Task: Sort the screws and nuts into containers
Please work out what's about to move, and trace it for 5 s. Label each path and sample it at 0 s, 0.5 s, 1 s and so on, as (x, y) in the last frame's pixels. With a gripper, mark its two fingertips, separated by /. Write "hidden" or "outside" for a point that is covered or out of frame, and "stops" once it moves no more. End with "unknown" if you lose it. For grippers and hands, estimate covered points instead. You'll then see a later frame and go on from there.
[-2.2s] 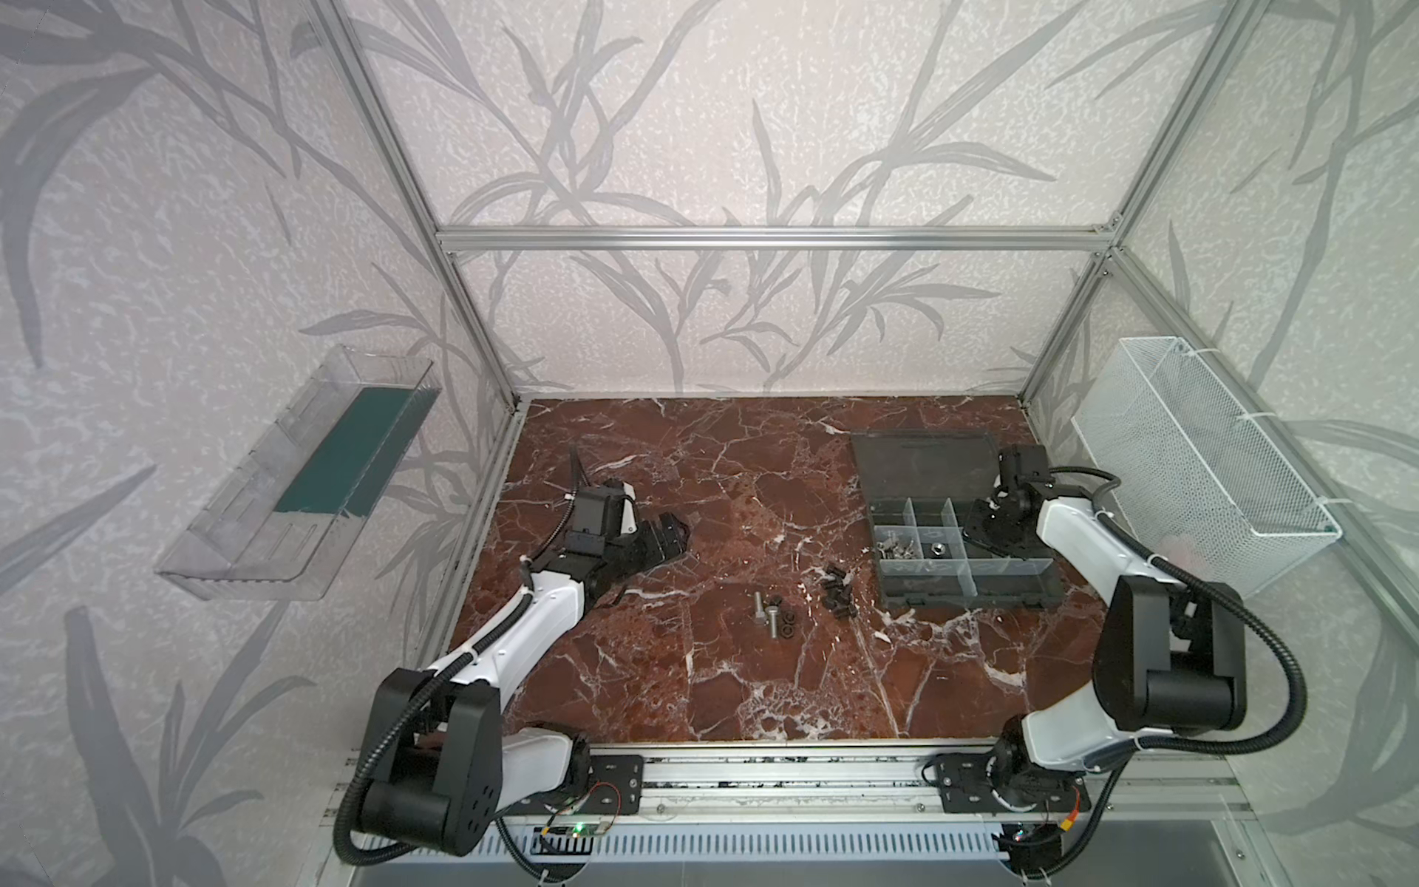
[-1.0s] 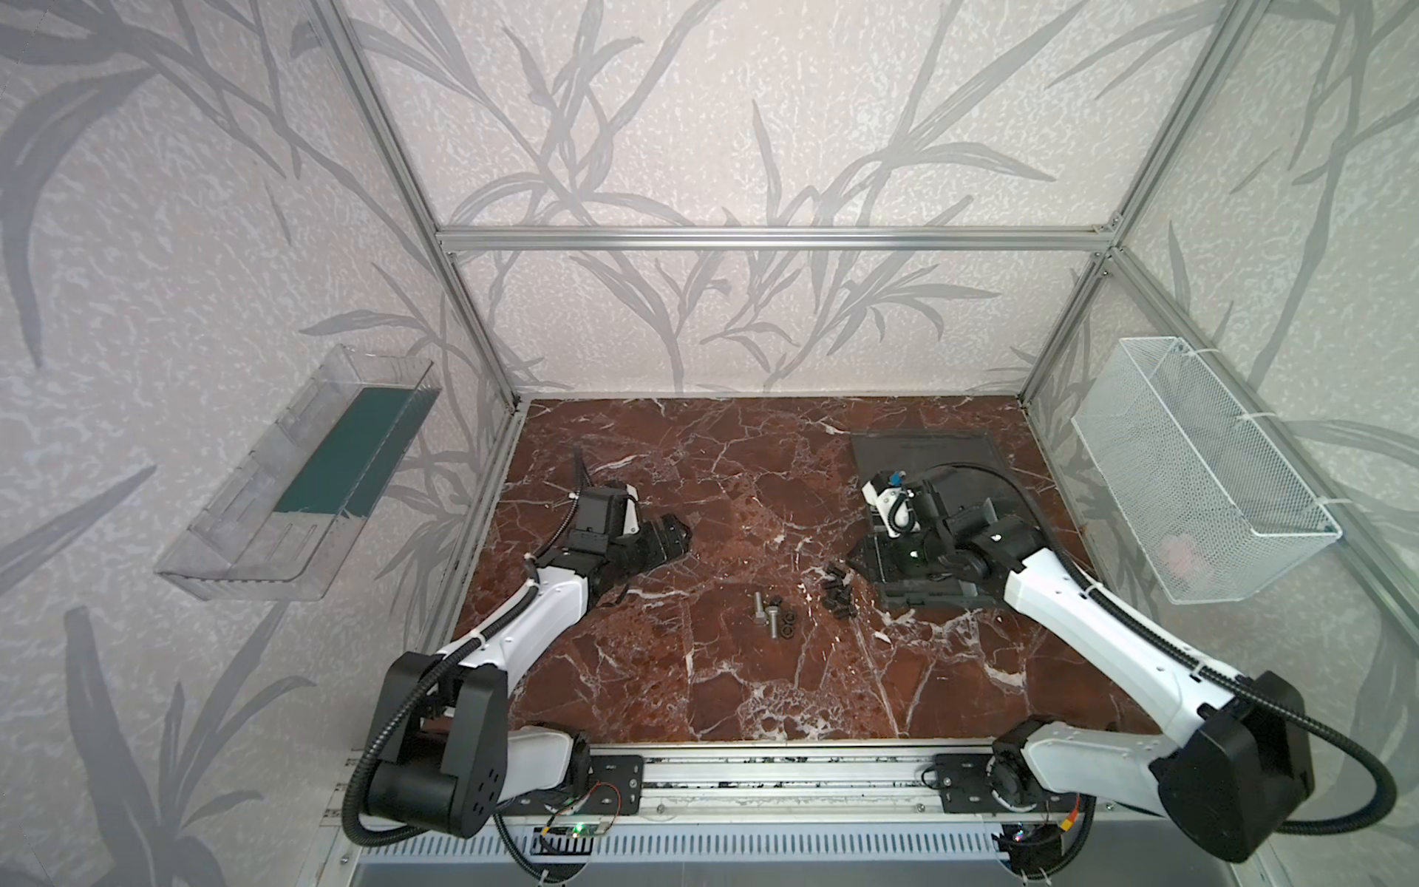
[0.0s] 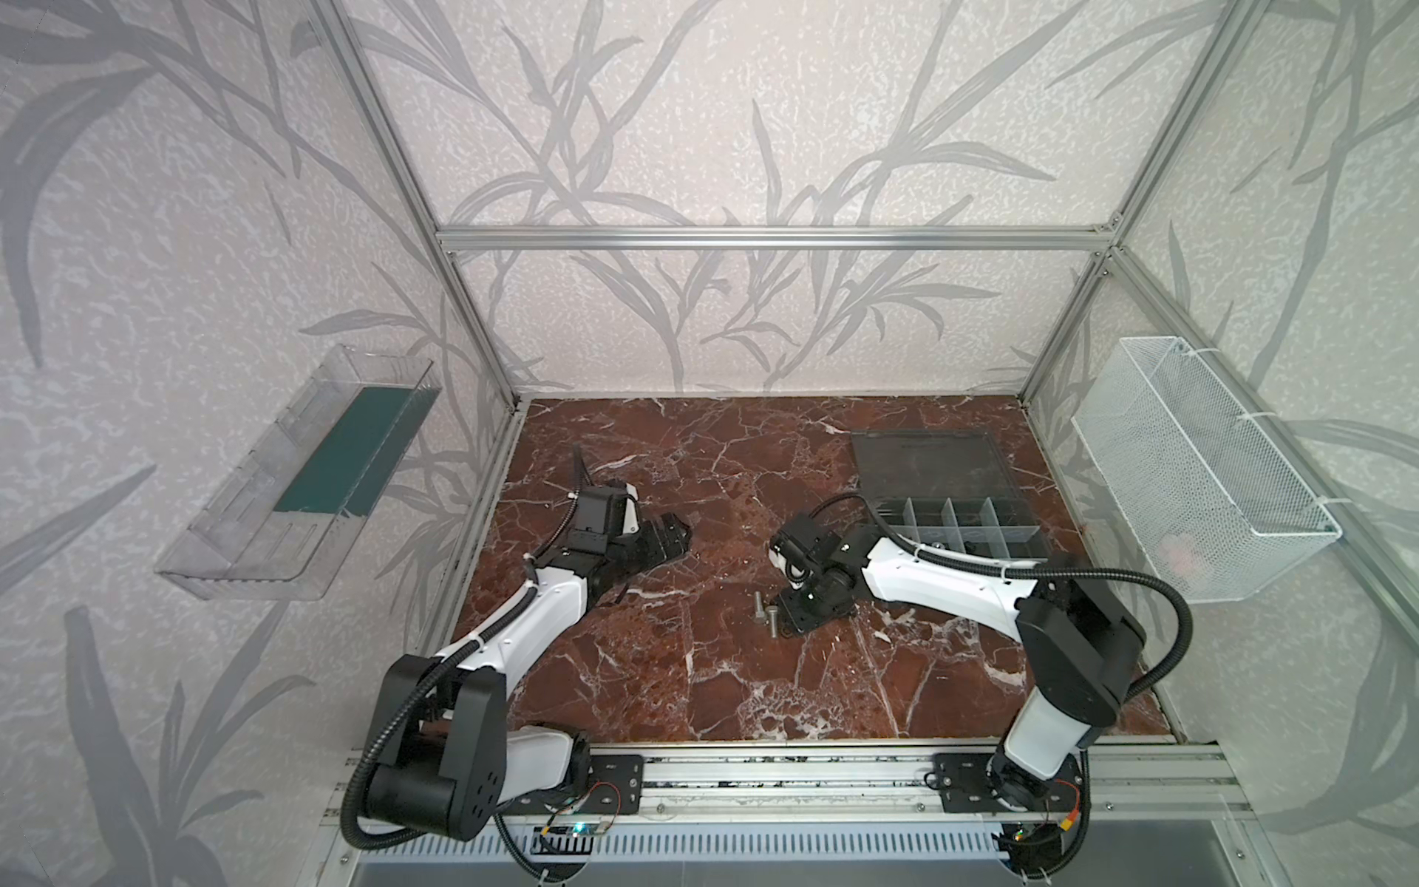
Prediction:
black nut: (785, 628) hidden hidden (778, 632) (800, 612) (901, 531) (960, 530) (980, 539) hidden hidden hidden
right gripper: (792, 632)/(780, 619) (790, 643)/(777, 627) (784, 640)/(772, 626) (783, 639)/(774, 628) (804, 618)/(796, 608) (905, 536)/(898, 527) (964, 534)/(957, 525) (984, 543)/(978, 534) (980, 541)/(971, 528) (951, 517)/(947, 499) (885, 568)/(876, 551)

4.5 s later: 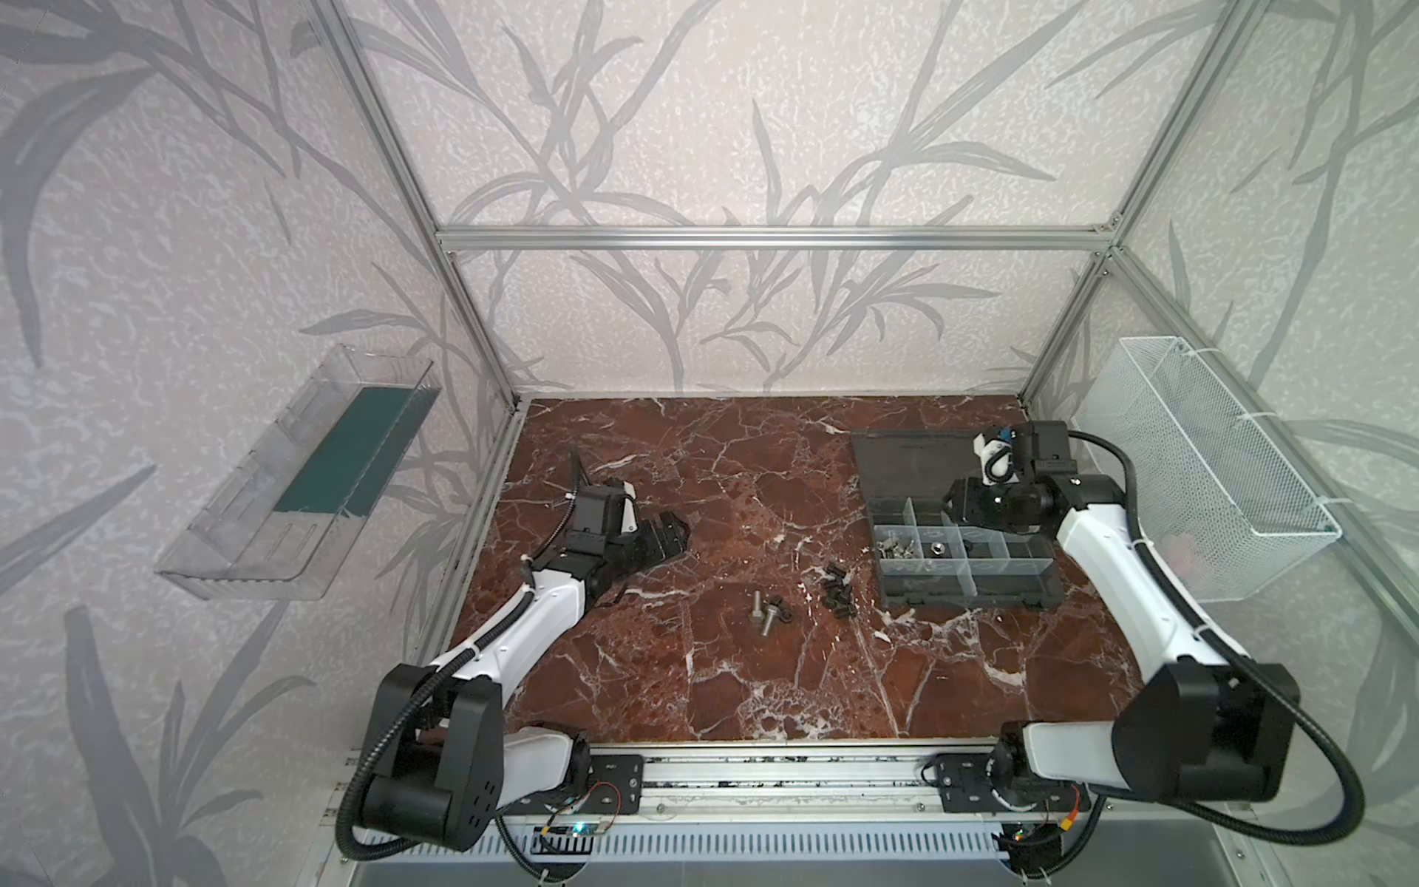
black nut: (785, 616) (785, 616) (785, 616) (785, 616) (785, 616) (785, 616) (781, 618) (799, 607) (888, 547) (926, 541) (964, 536)
right gripper: (951, 517)/(947, 499) (885, 568)/(876, 551) (818, 619)/(806, 604) (798, 628)/(785, 614) (792, 630)/(778, 614) (787, 628)/(776, 614) (786, 625)/(777, 614) (803, 613)/(794, 602) (892, 551)/(886, 542) (930, 546)/(923, 537) (968, 540)/(961, 531)

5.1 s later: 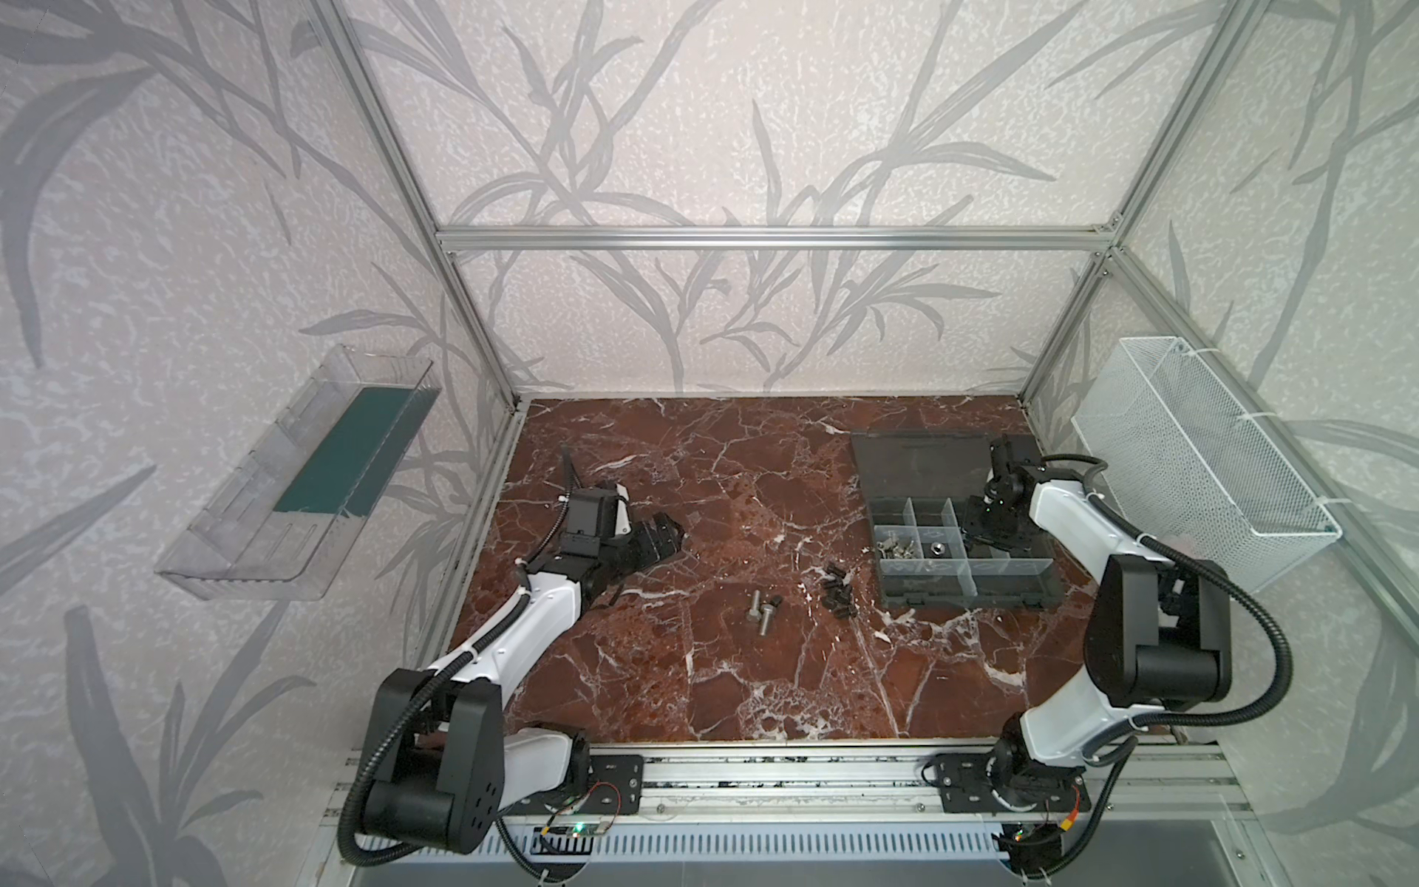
black nut: (776, 601) (776, 601) (776, 601) (776, 601) (776, 601) (776, 601) (778, 599) (805, 583) (925, 544) (976, 542) (980, 540)
right gripper: (976, 539)/(969, 530) (969, 533)/(961, 518) (876, 532)/(867, 514) (816, 585)/(805, 570) (785, 608)/(774, 592) (780, 607)/(770, 593) (782, 604)/(773, 595) (810, 587)/(801, 578) (929, 549)/(922, 540) (980, 546)/(973, 538) (985, 544)/(978, 535)

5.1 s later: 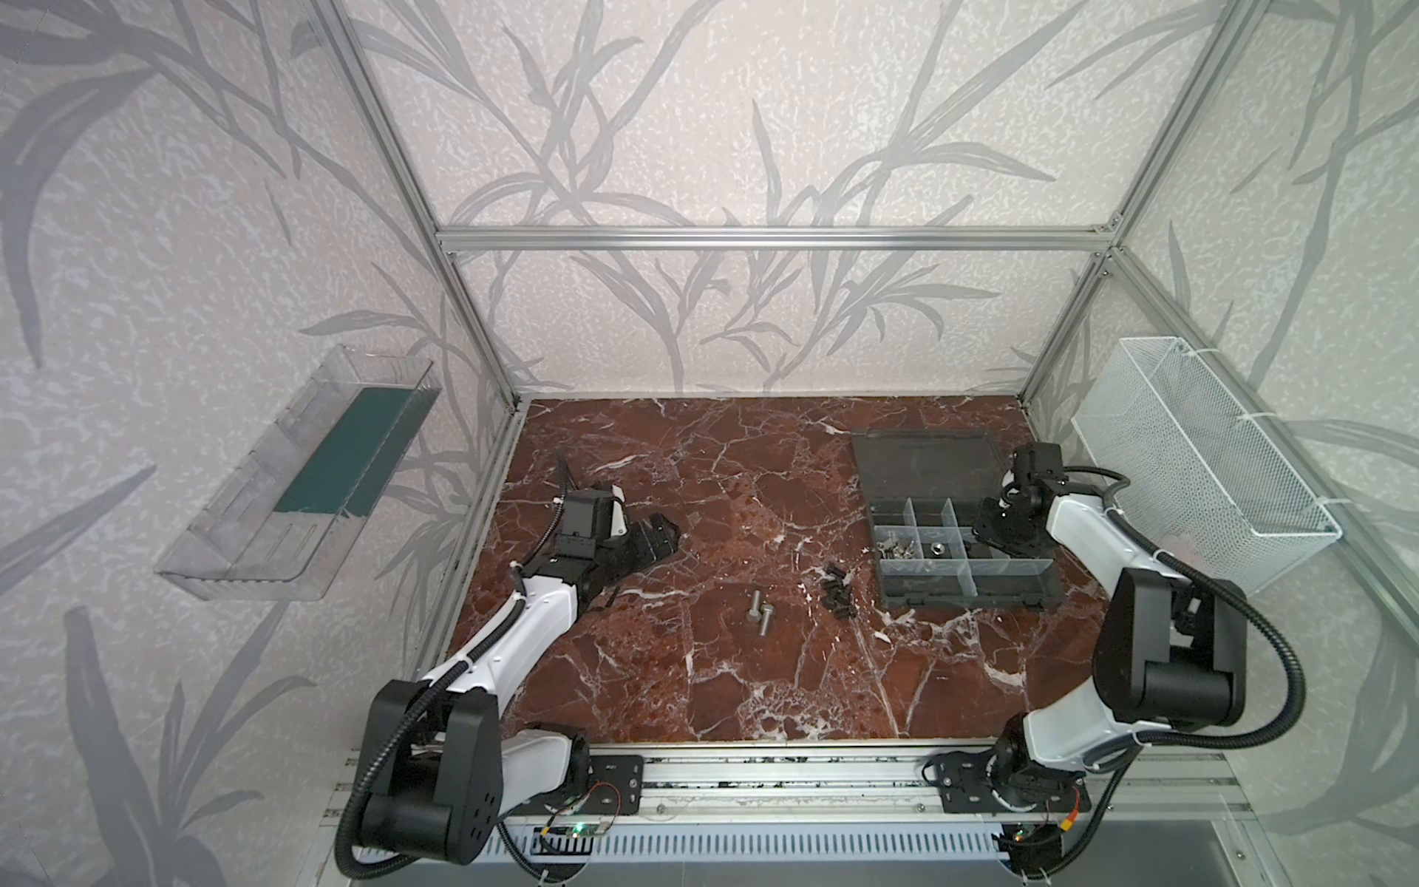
silver bolt: (765, 619) (765, 619) (765, 619) (765, 619) (765, 619) (767, 620) (769, 621) (810, 593) (880, 571) (911, 579) (908, 578)
right gripper: (984, 543)/(978, 534) (982, 541)/(973, 528) (925, 543)/(918, 524) (842, 594)/(833, 574) (789, 624)/(778, 604) (772, 624)/(761, 609) (774, 621)/(763, 614) (817, 593)/(805, 587) (888, 571)/(877, 565) (917, 579)/(906, 572) (915, 578)/(904, 572)

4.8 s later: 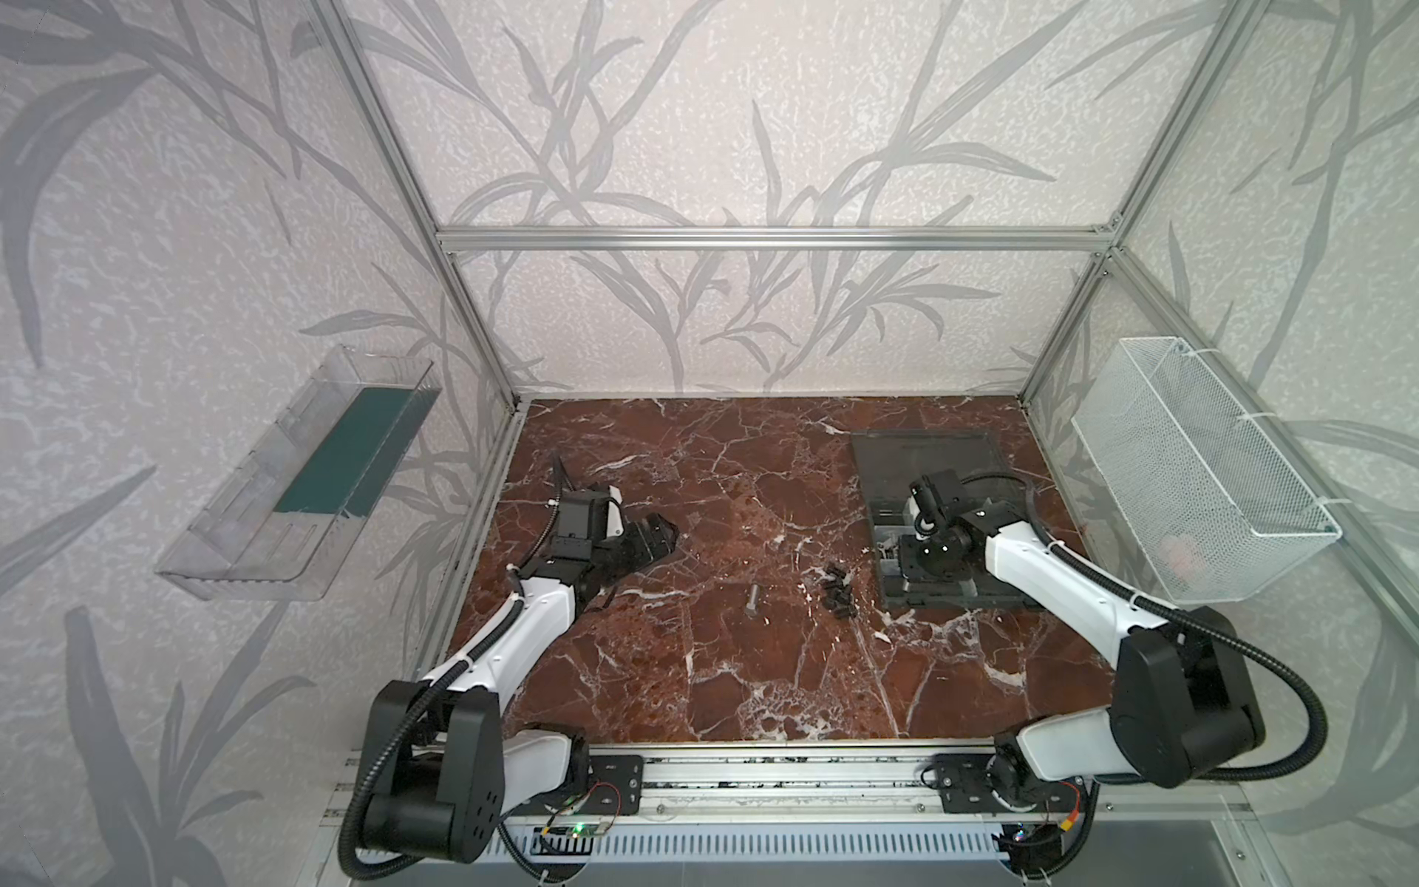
silver bolt: (752, 599) (752, 599) (752, 599) (752, 599) (752, 599) (752, 599) (752, 599) (749, 603) (778, 601) (868, 589) (919, 590)
right gripper: (914, 579)/(902, 572) (917, 577)/(906, 570) (914, 577)/(902, 570) (915, 581)/(900, 570) (890, 577)/(877, 564) (817, 605)/(804, 585) (765, 612)/(751, 592) (750, 613)/(738, 599) (782, 607)/(771, 599) (873, 594)/(864, 585) (923, 594)/(914, 585)

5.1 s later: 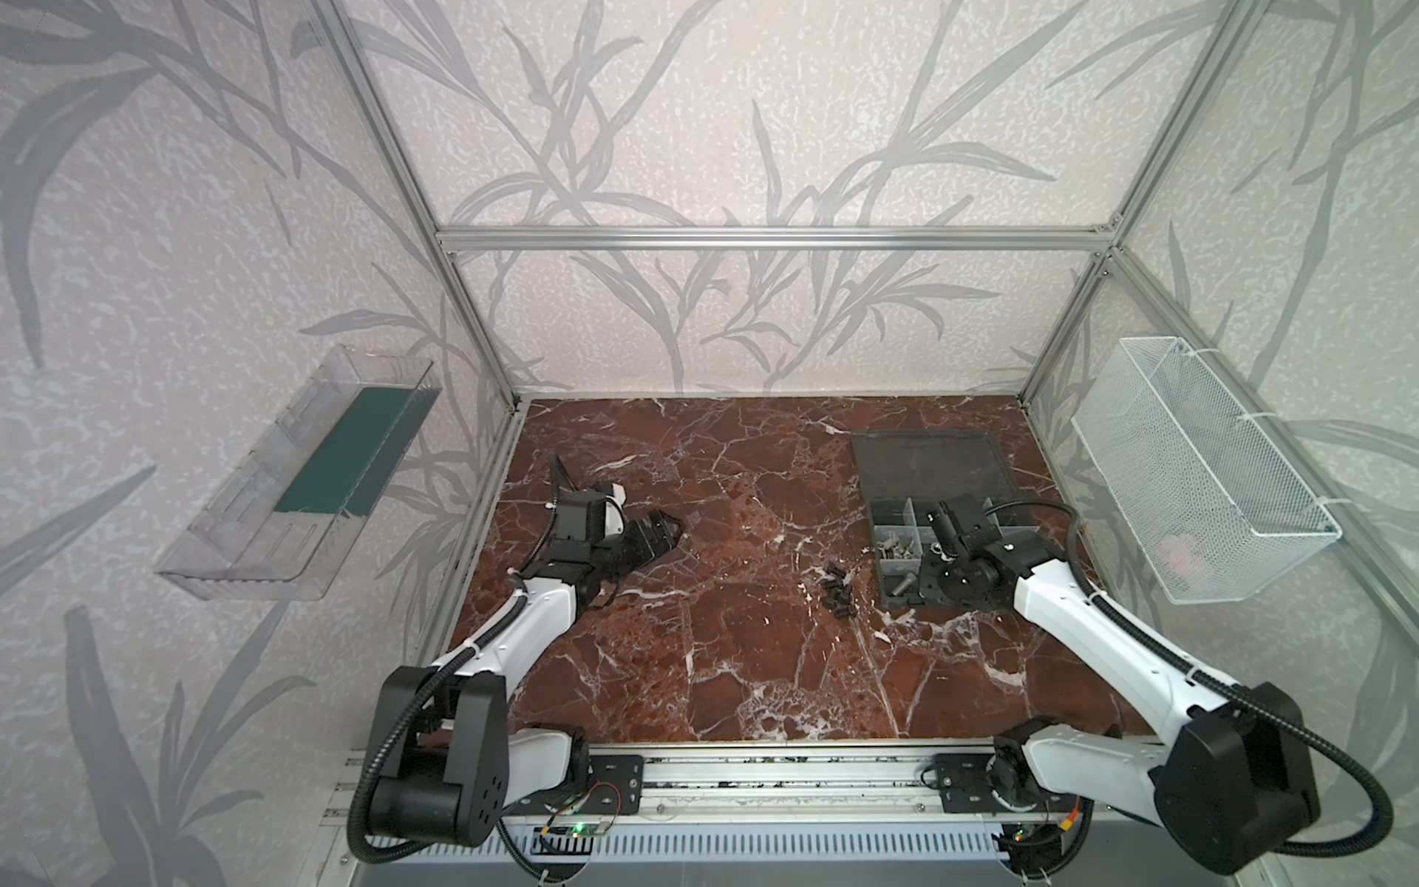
black screw: (840, 610) (840, 610) (840, 610) (840, 610) (840, 610) (840, 610) (840, 610) (840, 610) (841, 608) (843, 605) (944, 565)
right gripper: (929, 594)/(920, 585) (933, 592)/(925, 583) (932, 588)/(922, 578) (932, 585)/(919, 572) (909, 582)/(897, 567) (854, 597)/(845, 581) (838, 614)/(827, 601) (843, 621)/(831, 610) (845, 615)/(835, 605) (847, 610)/(838, 601) (949, 570)/(942, 561)

